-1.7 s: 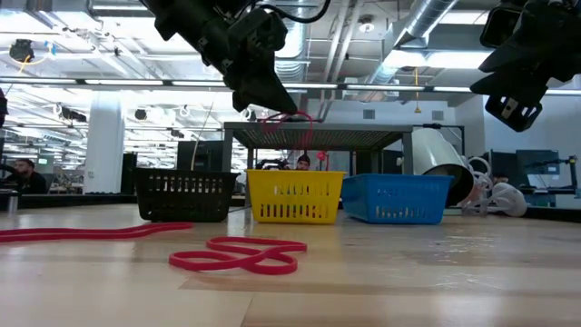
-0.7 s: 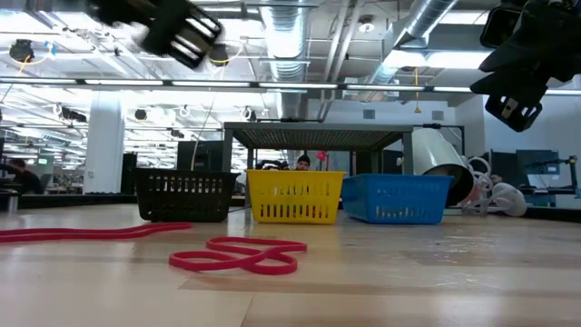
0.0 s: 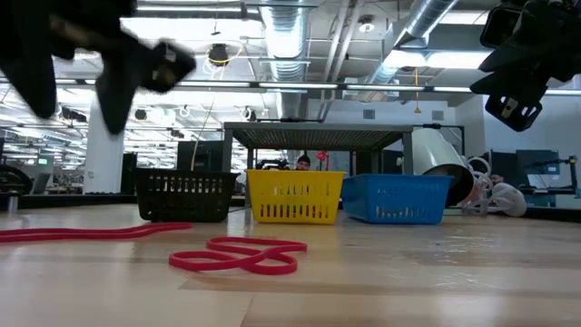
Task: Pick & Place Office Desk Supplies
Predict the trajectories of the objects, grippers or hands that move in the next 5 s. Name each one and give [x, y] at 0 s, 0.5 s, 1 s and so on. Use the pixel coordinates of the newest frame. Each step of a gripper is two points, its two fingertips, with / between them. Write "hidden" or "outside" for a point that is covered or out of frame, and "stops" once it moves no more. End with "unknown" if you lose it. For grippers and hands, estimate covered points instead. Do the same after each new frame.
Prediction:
red rubber band: [89, 233] [89, 233] [89, 233] [90, 230] [86, 226] [94, 201] [147, 118] [221, 66] [274, 101] [284, 130] [290, 133]
robot's left gripper: [118, 127]/[56, 112] [119, 195]/[90, 188] [130, 206]/[106, 205] [113, 235]/[85, 240] [83, 242]/[82, 242] [89, 182]/[89, 182] [142, 80]/[142, 80] [246, 29]/[246, 29] [275, 87]/[275, 87] [287, 110]/[287, 110] [292, 112]/[292, 112]

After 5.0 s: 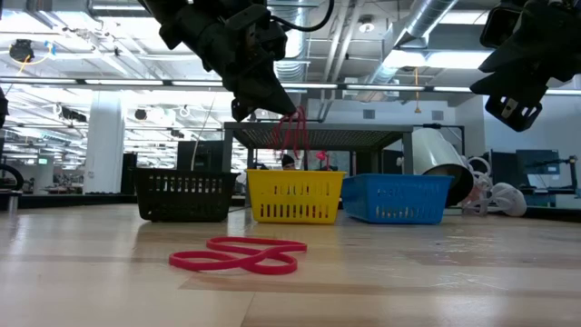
red rubber band: [290, 133] [292, 159] [295, 185] [298, 205] stops
robot's left gripper: [292, 112]/[292, 112] [295, 113]/[297, 104] [305, 92]/[304, 68] [259, 20]/outside [268, 128]/[209, 86] [268, 205]/[191, 205] [260, 224]/[184, 229] [241, 246]/[191, 253] [220, 243]/[220, 243] [252, 110]/[252, 110] [285, 105]/[245, 88]

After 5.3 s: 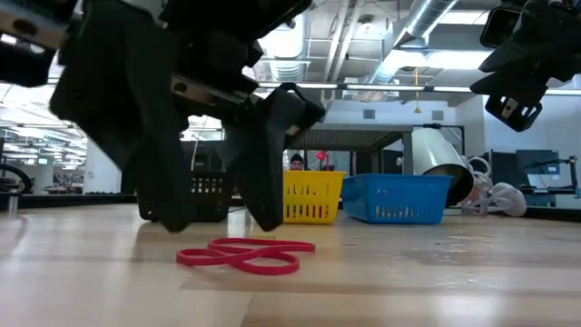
red rubber band: [247, 256] [254, 244] [243, 241] [249, 240] [263, 226] [287, 180] [303, 130] [305, 113] [302, 120] [298, 127] [293, 159]
robot's left gripper: [272, 217]/[189, 212] [277, 275]/[203, 300] [253, 288]/[250, 288] [273, 233]/[273, 233] [284, 186]/[284, 186] [304, 99]/[304, 99] [320, 44]/[320, 44] [317, 51]/[317, 51] [308, 76]/[308, 76] stops

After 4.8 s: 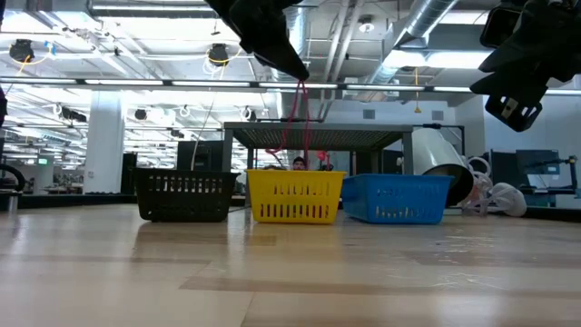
red rubber band: [291, 129] [296, 203] stops
robot's left gripper: [305, 78]/[305, 78] [300, 84]/[301, 67] [299, 62]/[293, 32] [91, 10]/outside outside outside outside outside outside outside outside
robot's right gripper: [480, 71]/[473, 89] [480, 71]/[474, 89] [480, 71]/[473, 89] [480, 71]/[473, 89] [480, 71]/[473, 89] [480, 71]/[473, 89] [480, 71]/[473, 89] [480, 71]/[473, 89] [480, 71]/[473, 90] [480, 71]/[473, 89] [436, 41]/[434, 59]

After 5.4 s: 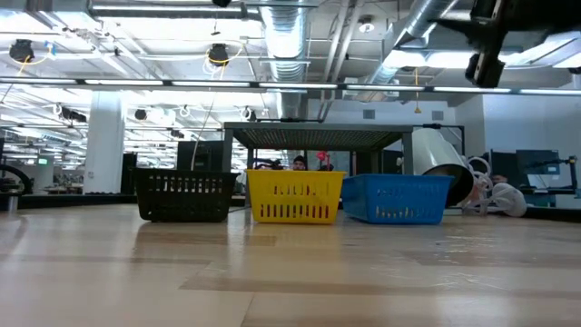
red coiled ring: hidden hidden [299, 4] hidden hidden hidden hidden [389, 121] [389, 146] [390, 184] [390, 202]
robot's left gripper: outside outside [303, 6]/[303, 5] [304, 2]/[304, 1] outside outside outside outside outside outside outside
robot's right gripper: outside/[427, 19] outside outside outside/[321, 15] outside/[321, 11] outside outside [377, 76]/[377, 77] [390, 145]/[391, 145] [377, 160]/[379, 163] [379, 166]/[389, 175]

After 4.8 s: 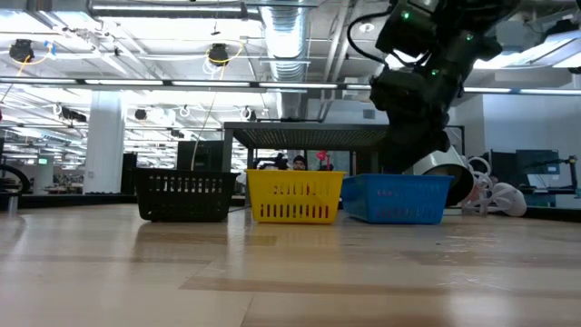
blue plastic basket: [397, 199] [397, 199] [397, 199] [397, 199] [401, 197] [409, 194] [417, 192] [422, 173] [415, 134] [405, 91] [397, 56]
robot's right gripper: [381, 166]/[389, 175] [374, 135]/[374, 143] [411, 132]/[401, 141] [414, 171]/[401, 179] [422, 212]/[412, 214] [418, 223]/[415, 223] [430, 217]/[430, 217] [438, 191]/[438, 191] [434, 110]/[434, 110] [430, 73]/[430, 73] [401, 66]/[401, 66]

